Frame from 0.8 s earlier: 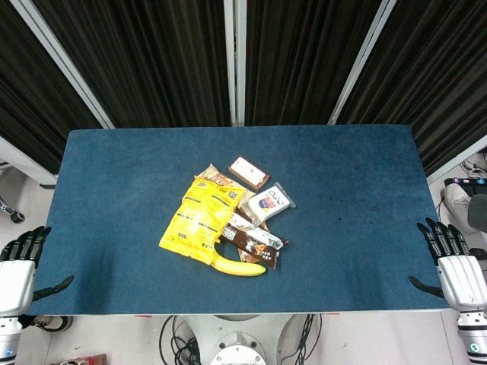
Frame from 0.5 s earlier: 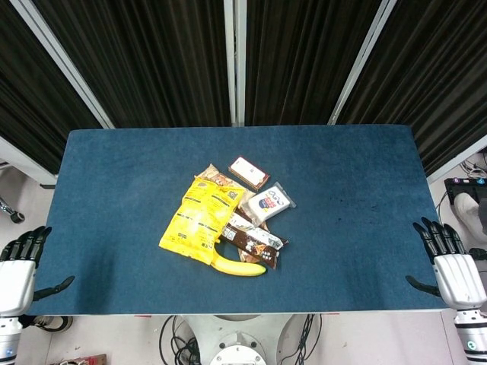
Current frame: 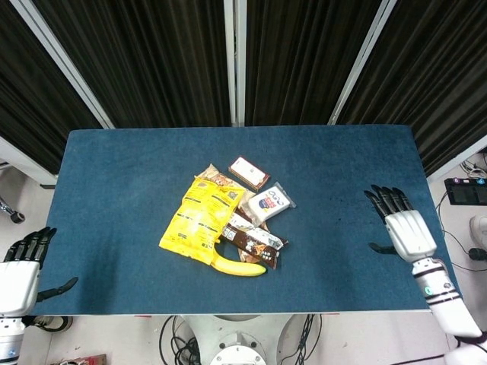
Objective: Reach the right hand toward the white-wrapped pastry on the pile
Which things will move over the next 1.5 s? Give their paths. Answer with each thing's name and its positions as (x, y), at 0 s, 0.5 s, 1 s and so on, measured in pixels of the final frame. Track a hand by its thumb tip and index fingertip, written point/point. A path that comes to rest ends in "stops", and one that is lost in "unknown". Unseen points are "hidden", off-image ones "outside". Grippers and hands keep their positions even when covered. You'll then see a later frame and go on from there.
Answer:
left robot hand: (78, 278)/(56, 229) (77, 279)/(55, 230) (73, 281)/(51, 232) (66, 281)/(42, 233)
right robot hand: (370, 244)/(364, 192) (304, 217)/(287, 170) (286, 221)/(270, 178) (274, 220)/(263, 186)

